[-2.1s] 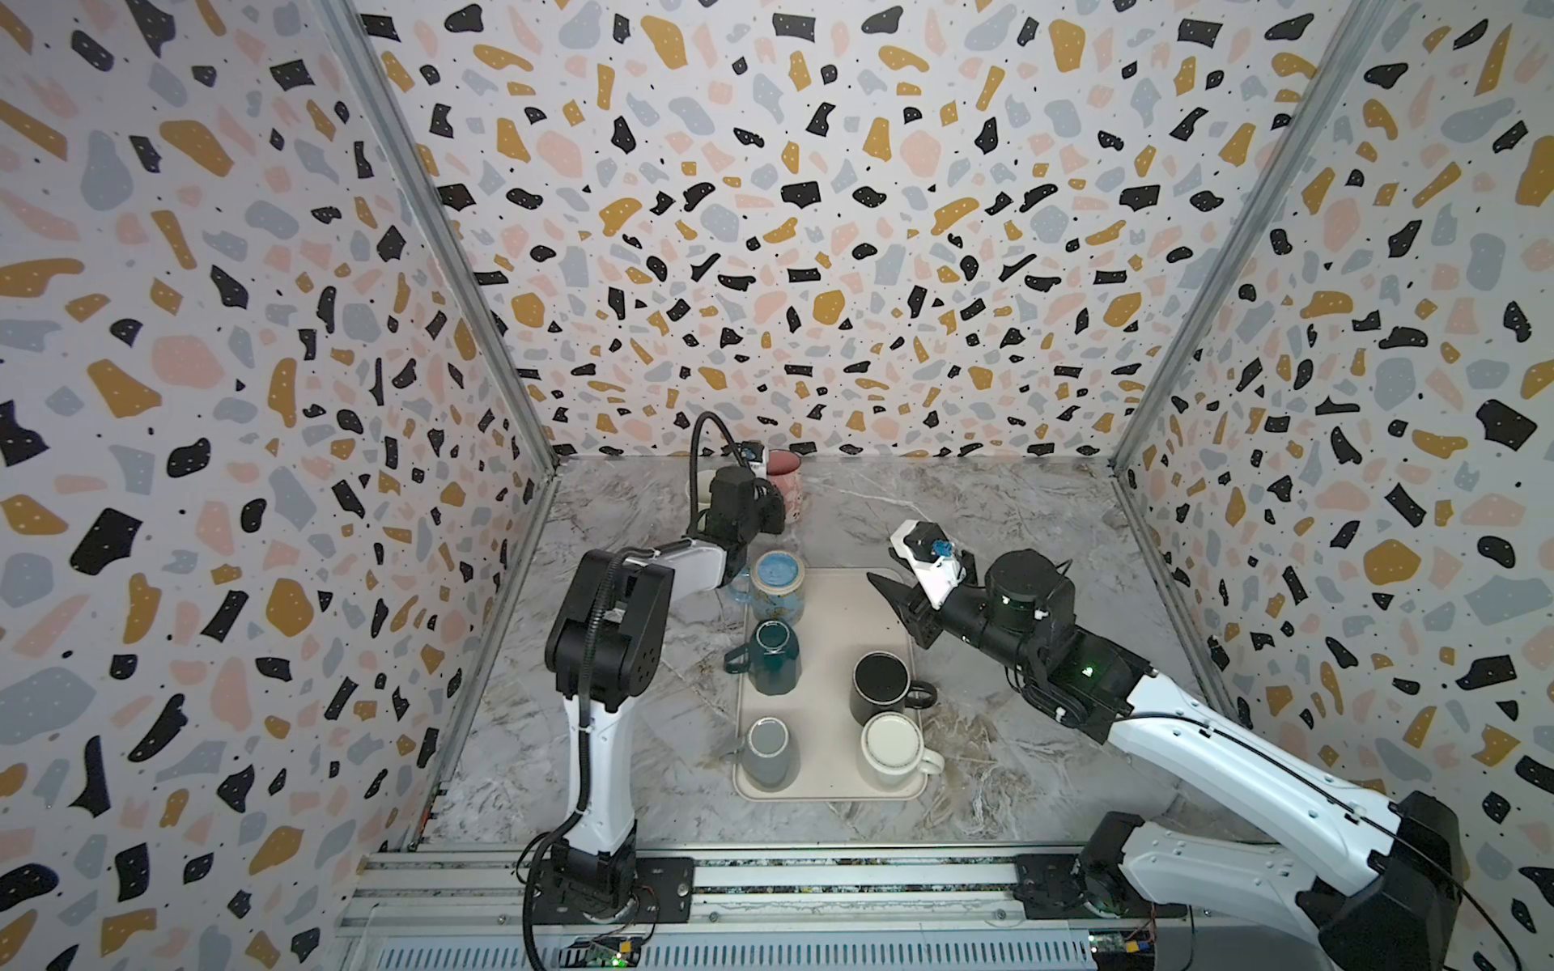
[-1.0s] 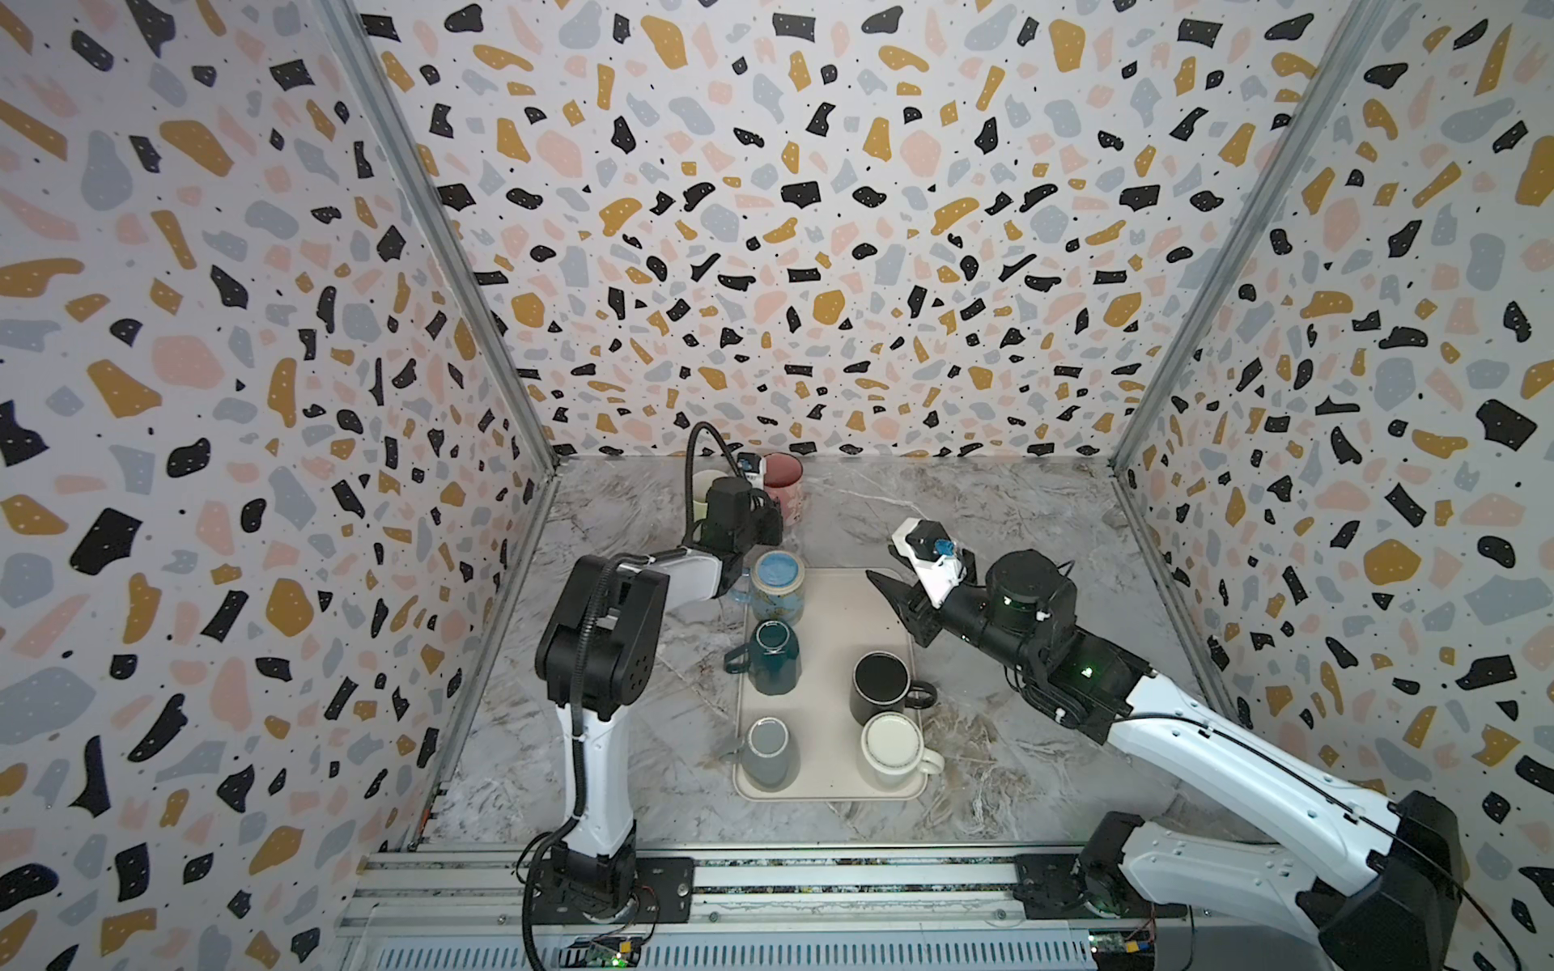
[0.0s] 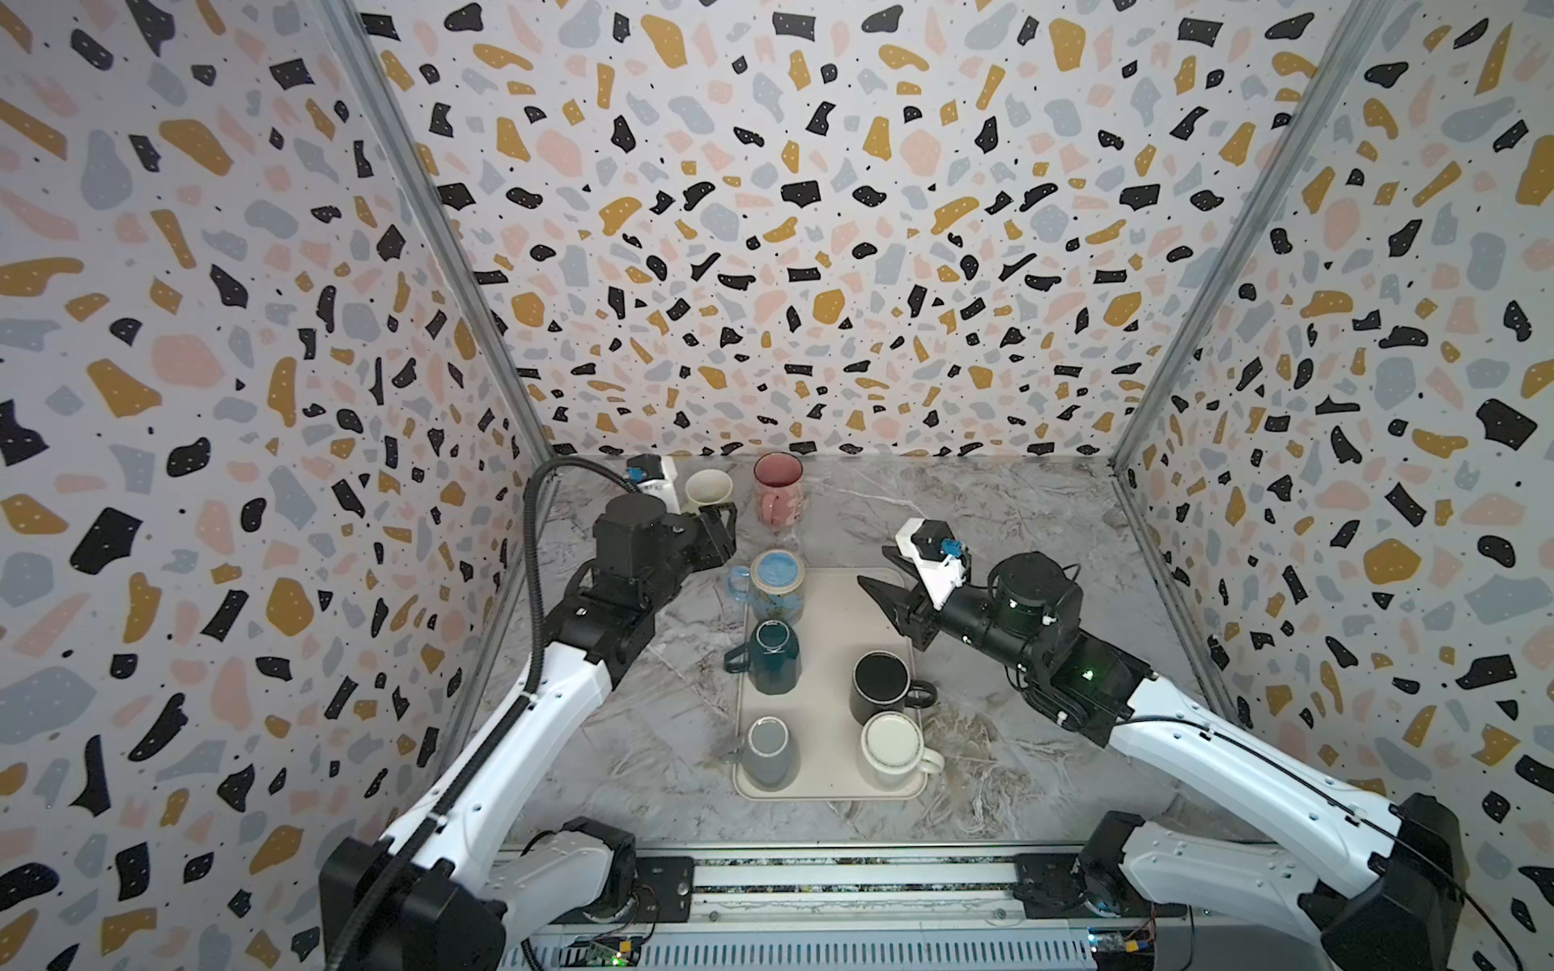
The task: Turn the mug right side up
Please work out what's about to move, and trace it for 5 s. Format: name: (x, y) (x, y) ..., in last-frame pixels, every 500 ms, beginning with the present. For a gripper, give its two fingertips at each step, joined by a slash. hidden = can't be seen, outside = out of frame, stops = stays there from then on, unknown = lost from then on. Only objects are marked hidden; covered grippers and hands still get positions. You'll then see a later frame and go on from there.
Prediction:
left gripper: (714, 512)/(736, 512) (680, 563)/(682, 592) (704, 551)/(713, 586) (722, 552)/(730, 586) (733, 549)/(741, 583) (743, 553)/(749, 583) (747, 553)/(750, 579) (748, 551)/(750, 573) (753, 546)/(755, 566) (762, 527)/(767, 541) (772, 524)/(777, 539)
right gripper: (857, 578)/(884, 549) (860, 578)/(886, 549) (860, 578)/(888, 549) (868, 569)/(899, 541) (879, 561)/(908, 534) stops

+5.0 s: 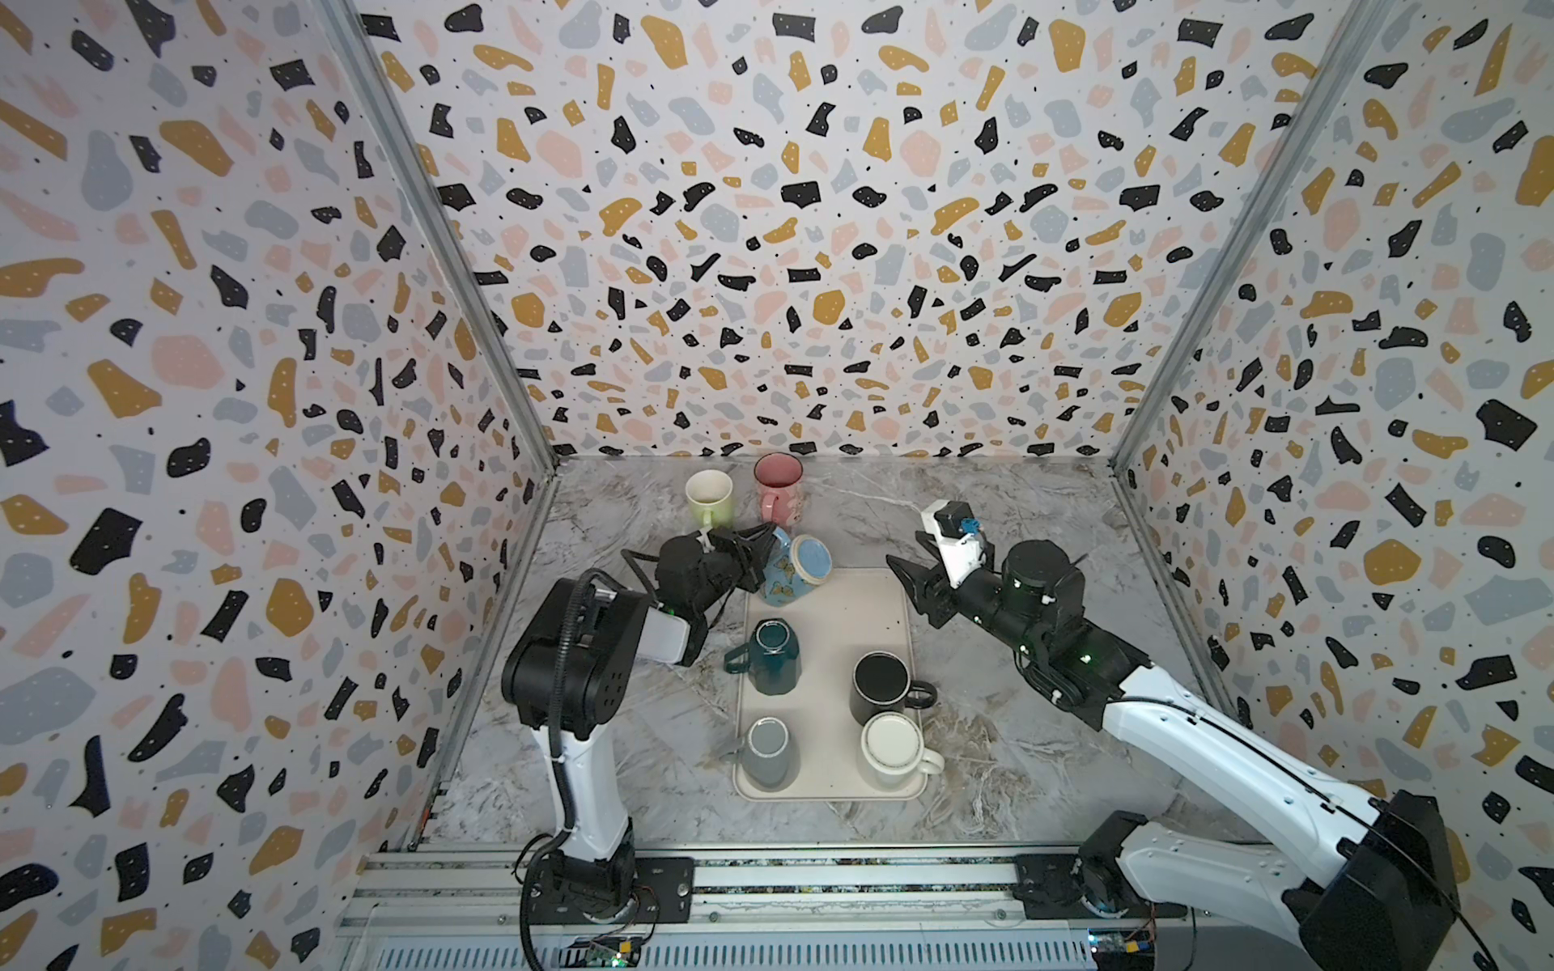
light blue mug with yellow interior: (792, 568) (792, 565) (794, 566) (801, 573) (809, 580) (813, 578) (825, 570) (832, 563) stops
left gripper: (772, 524)/(777, 539) (785, 519)/(786, 532) (802, 522)/(799, 534) (821, 535)/(817, 546) (840, 549)/(835, 558) (850, 558)/(843, 568) (860, 566)/(852, 575) stops
right gripper: (886, 556)/(915, 532) (885, 559)/(915, 535) (881, 555)/(912, 532) (874, 542)/(904, 521) (867, 529)/(896, 510) (862, 529)/(889, 515) (852, 527)/(874, 517) (848, 531)/(868, 519) (845, 536)/(863, 521) (843, 547)/(857, 531) (843, 551)/(854, 537)

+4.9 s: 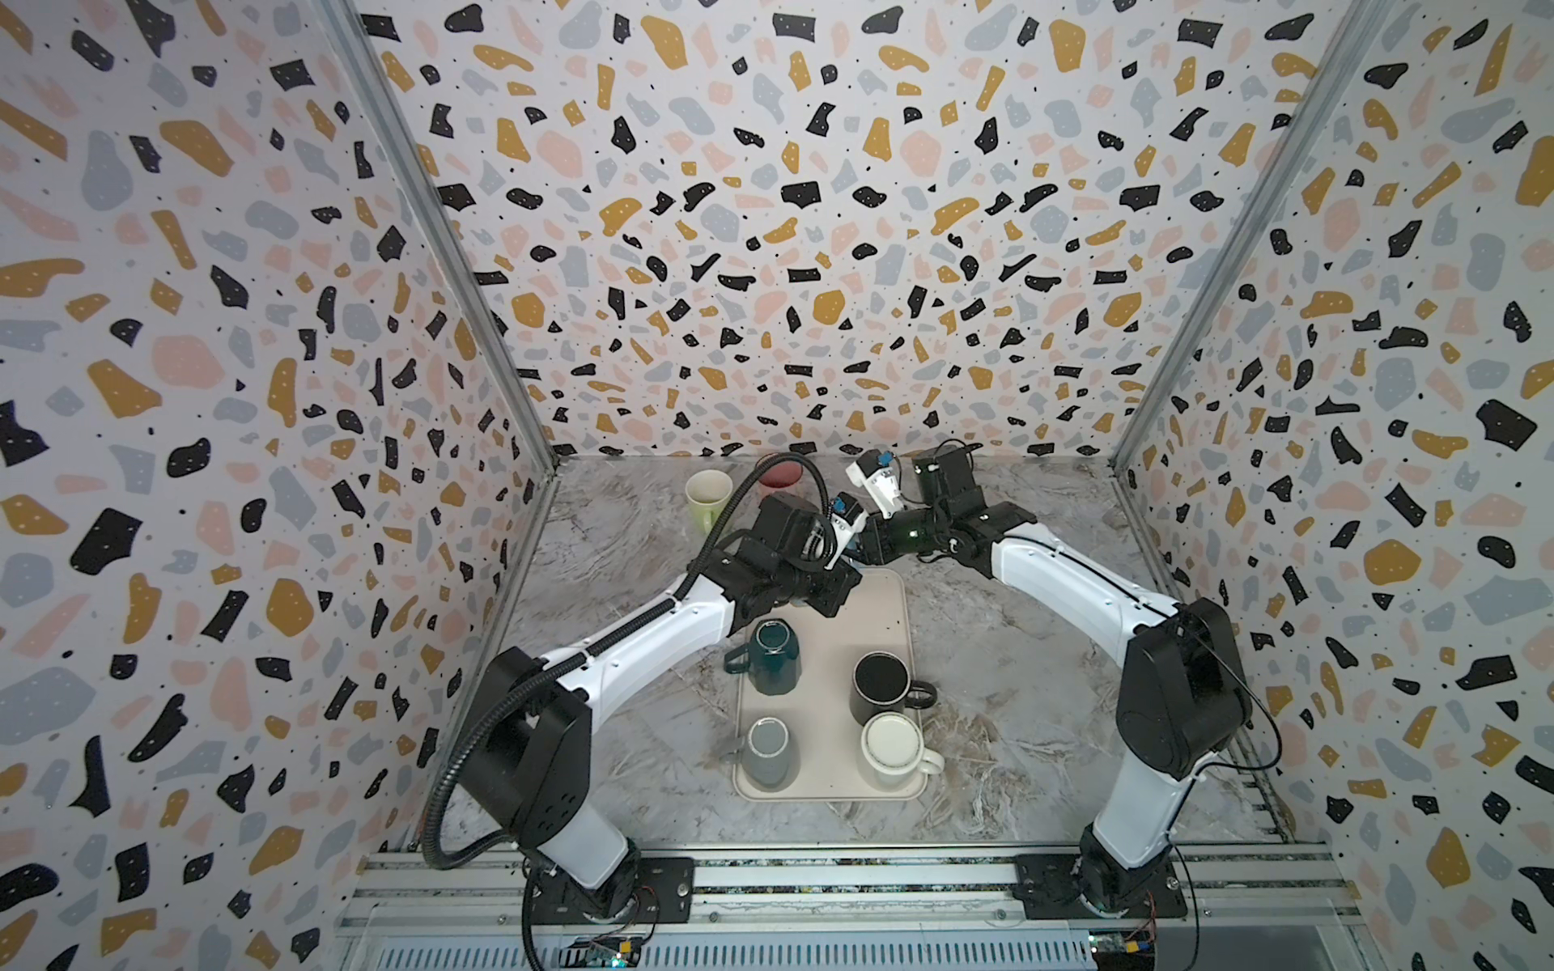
light blue mug with yellow interior: (838, 553) (838, 553) (840, 552) (852, 547) (849, 515) (845, 513) stops
left gripper: (860, 573)/(850, 583) (858, 573)/(848, 583) (849, 563)/(857, 573) (836, 551)/(852, 561) (798, 516)/(821, 521) (774, 498)/(798, 502) (768, 498)/(793, 503) (767, 501)/(792, 506) (767, 505)/(792, 510) stops
right gripper: (843, 551)/(855, 536) (843, 551)/(853, 538) (846, 547)/(856, 537) (855, 531)/(865, 523) (861, 509)/(873, 502) (856, 515)/(868, 507) (855, 512)/(867, 504) (854, 507)/(866, 500) (852, 505)/(864, 500) (850, 509)/(866, 502) (860, 514)/(884, 502)

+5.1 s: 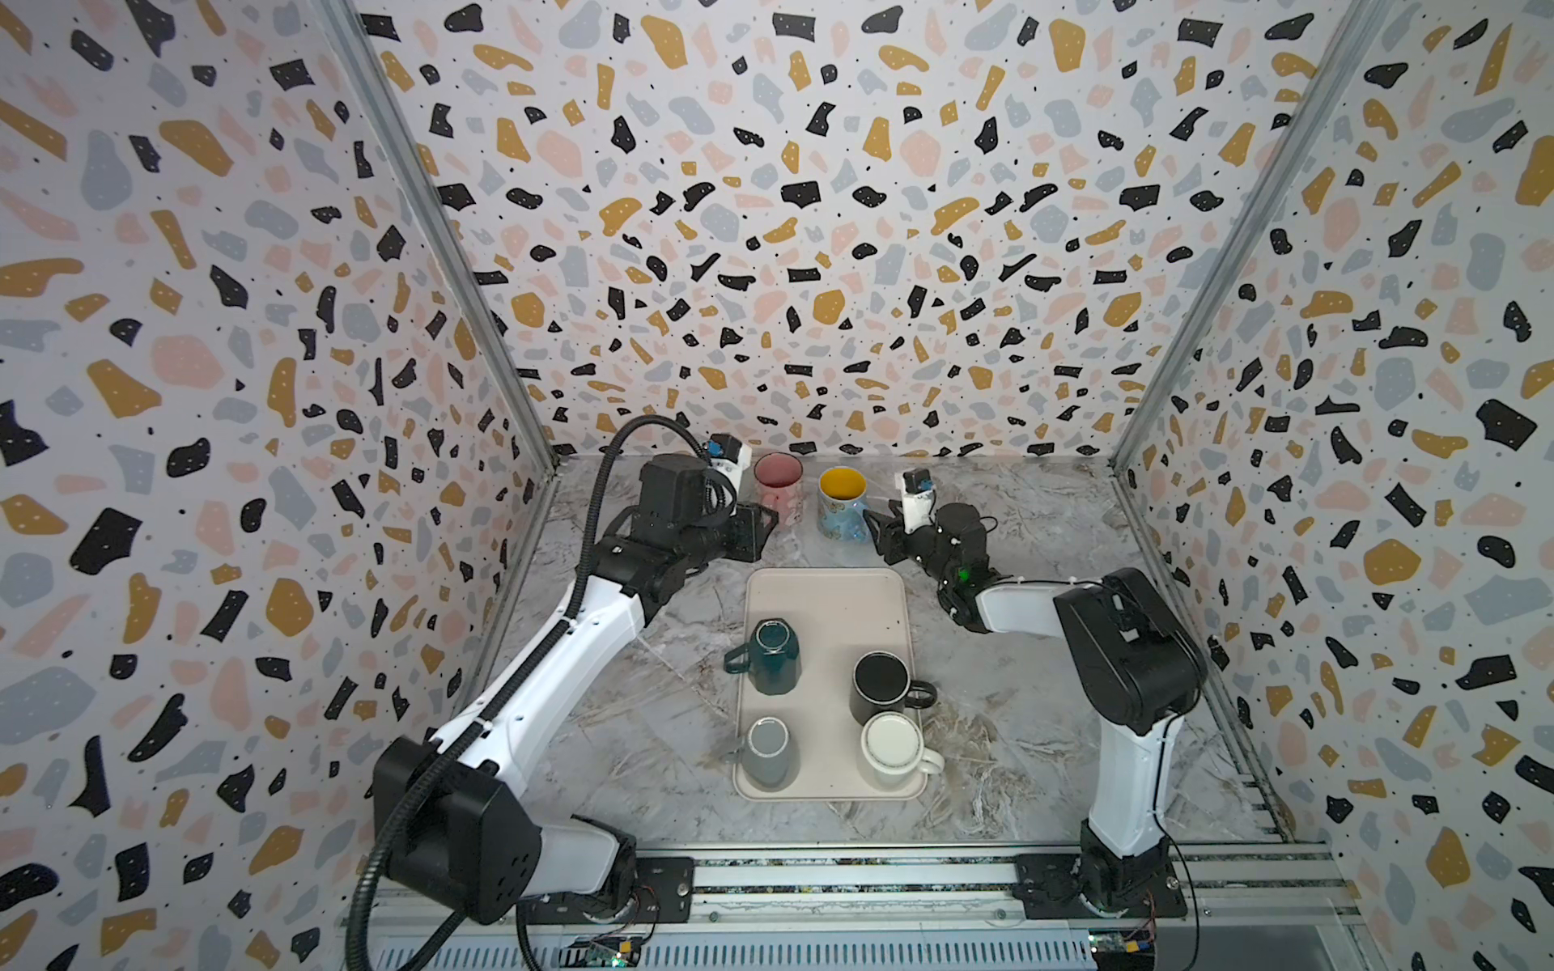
left gripper: (758, 512)/(779, 517) (726, 578)/(741, 597) (716, 614)/(719, 636) (723, 633)/(722, 664) (731, 636)/(729, 670) (739, 638)/(737, 666) (744, 636)/(742, 657) (747, 633)/(745, 652) (750, 630)/(747, 647) stops
right gripper: (862, 515)/(889, 502) (879, 493)/(913, 488) (886, 527)/(920, 519) (888, 527)/(922, 521) (894, 524)/(928, 519) (900, 524)/(934, 522) stops

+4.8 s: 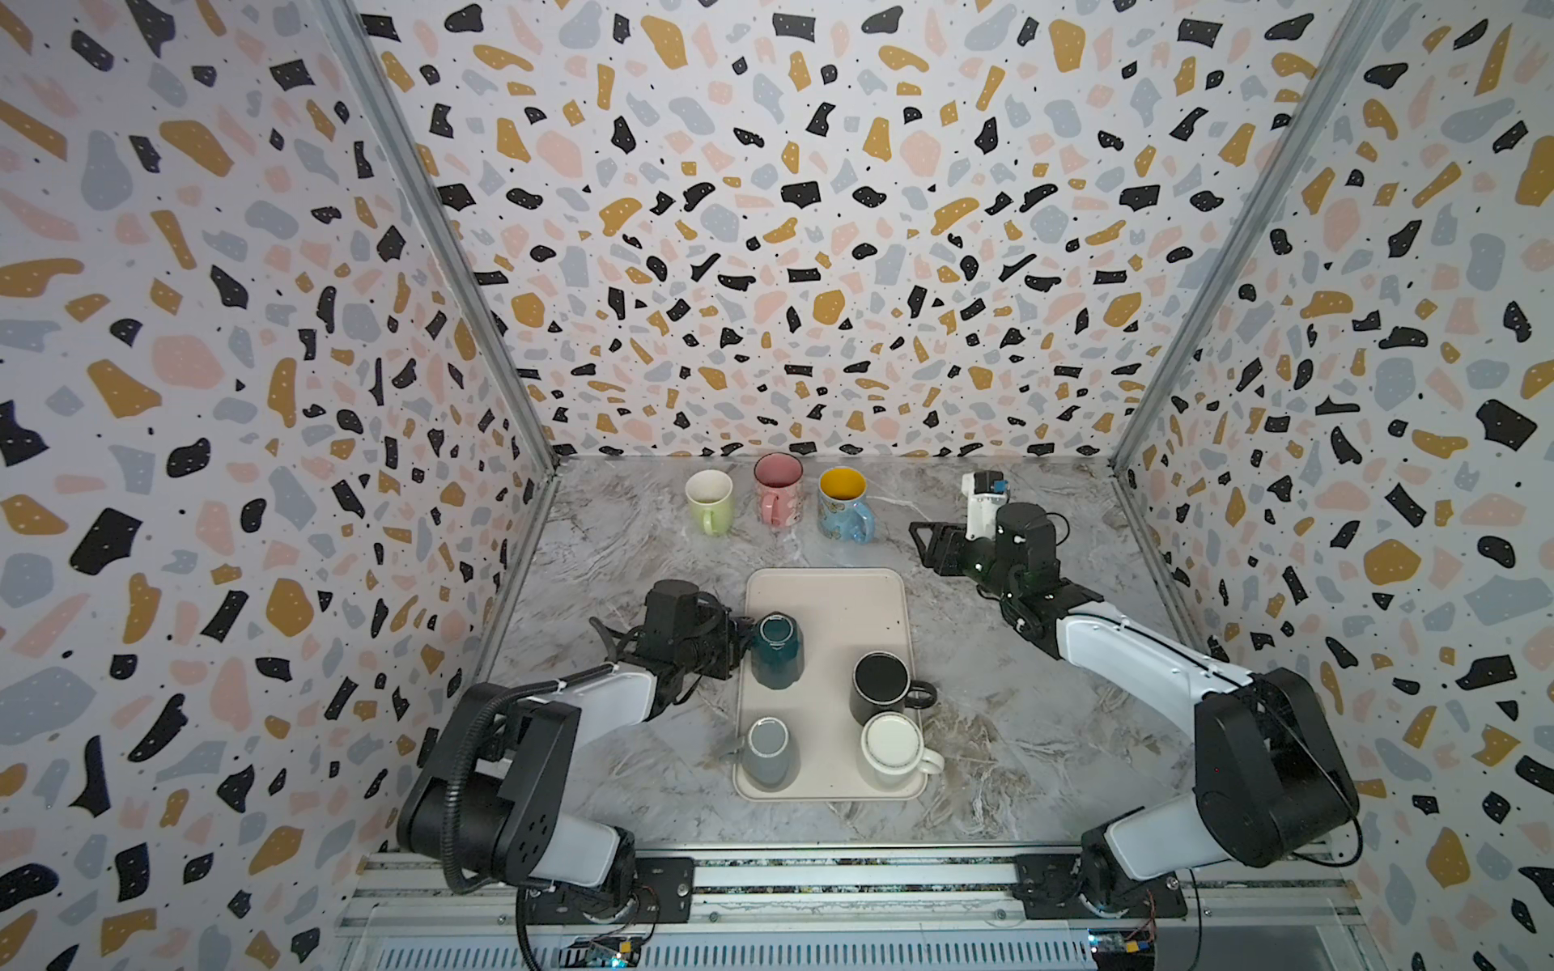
dark teal mug: (772, 648) (776, 648) (771, 632) (778, 608) (790, 594) (798, 582) (797, 572) stops
left gripper: (753, 626)/(750, 641) (764, 614)/(761, 628) (767, 589)/(765, 604) (784, 564)/(780, 579) (809, 562)/(813, 571) (826, 572)/(838, 578) (826, 596)/(838, 603) stops
right gripper: (908, 524)/(942, 524) (912, 524)/(944, 524) (913, 524)/(945, 524) (913, 524)/(945, 524) (904, 519)/(937, 515) (886, 518)/(918, 508) (846, 535)/(871, 516) (819, 549)/(841, 534) (814, 553)/(829, 543) stops

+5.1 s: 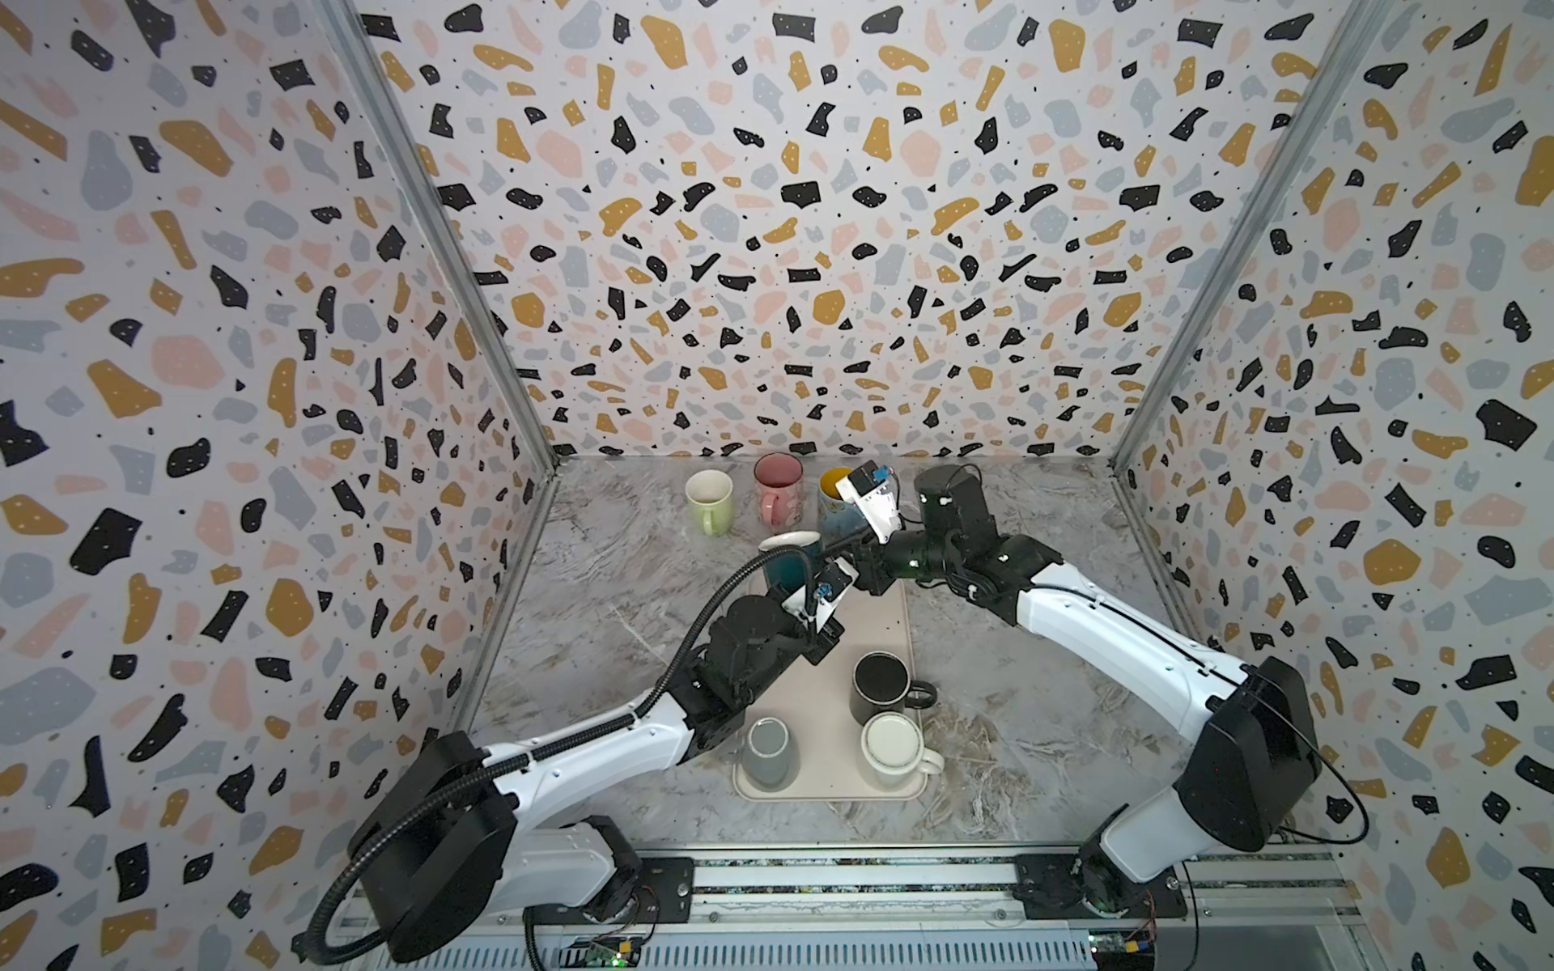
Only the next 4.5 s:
dark teal mug: (789, 570) (784, 570) (813, 568) (848, 560) (888, 543) (913, 518) stops
left gripper: (821, 597)/(833, 604) (813, 595)/(835, 604) (811, 575)/(843, 583) (802, 553)/(833, 561) (785, 526)/(814, 535) (769, 507)/(795, 513) (766, 501)/(793, 505) stops
right gripper: (813, 556)/(823, 549) (809, 558)/(818, 551) (838, 558)/(847, 549) (868, 549)/(879, 543) (903, 535)/(914, 532) (924, 522)/(934, 520) stops

